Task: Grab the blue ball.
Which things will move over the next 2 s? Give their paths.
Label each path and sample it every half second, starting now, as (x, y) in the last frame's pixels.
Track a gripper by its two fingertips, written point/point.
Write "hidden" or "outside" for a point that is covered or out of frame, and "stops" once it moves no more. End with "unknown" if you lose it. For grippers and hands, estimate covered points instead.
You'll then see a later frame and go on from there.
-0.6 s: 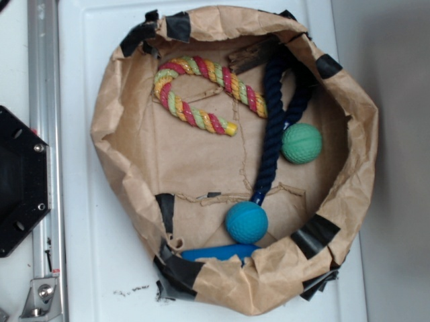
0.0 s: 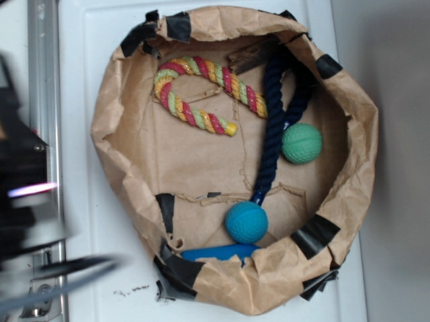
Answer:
black robot gripper: outside (220, 240)/(195, 167) (239, 247)/(214, 181) (255, 254)/(231, 194) (258, 254)/(236, 199)

